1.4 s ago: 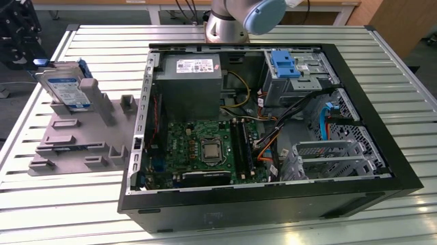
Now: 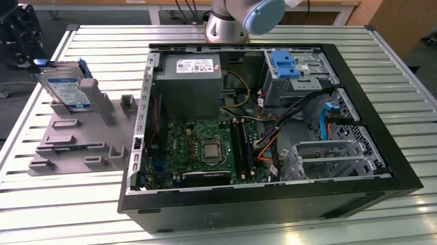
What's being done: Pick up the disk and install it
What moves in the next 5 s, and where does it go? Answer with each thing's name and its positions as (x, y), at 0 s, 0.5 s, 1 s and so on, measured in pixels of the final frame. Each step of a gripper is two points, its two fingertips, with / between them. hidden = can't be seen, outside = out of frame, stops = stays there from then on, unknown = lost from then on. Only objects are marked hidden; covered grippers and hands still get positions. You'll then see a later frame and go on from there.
gripper: (45, 61)/(38, 73) (48, 64)/(40, 76) (50, 68)/(43, 80) (50, 69)/(44, 81) (51, 69)/(44, 81) (52, 70)/(45, 82) stops

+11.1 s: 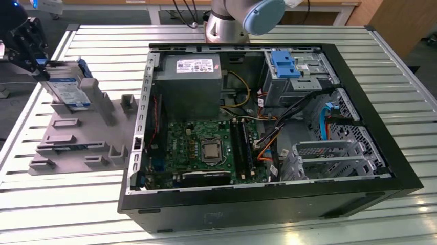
gripper: (51, 72)/(46, 80) (50, 71)/(45, 79) (49, 70)/(45, 79) (49, 69)/(44, 78) (48, 69)/(44, 77) (48, 68)/(43, 76) (46, 66)/(42, 74) stops

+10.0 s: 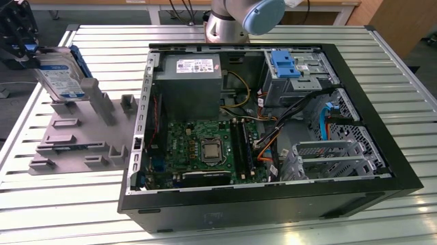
gripper: (42, 59)/(37, 68) (42, 59)/(37, 68) (41, 59)/(37, 68) (41, 59)/(36, 67) (40, 57)/(35, 65) (39, 56)/(34, 64) (38, 55)/(33, 63) (38, 54)/(33, 62) stops

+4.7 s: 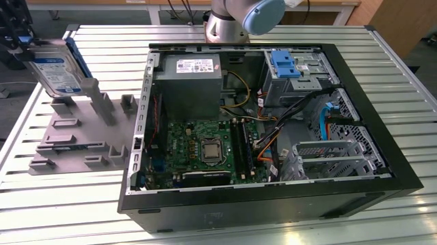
hard disk in blue caddy: (59, 68) (59, 67) (58, 66) (57, 65) (57, 64) (56, 62) (55, 60) (53, 58) (52, 56) (51, 54) (50, 52)
gripper: (36, 52)/(31, 61) (36, 51)/(31, 60) (35, 50)/(30, 59) (34, 49)/(29, 57) (33, 47)/(28, 56) (32, 45)/(26, 54) (30, 43)/(25, 52) (29, 41)/(23, 50) (27, 39)/(21, 47) (26, 37)/(20, 45) (24, 34)/(18, 43)

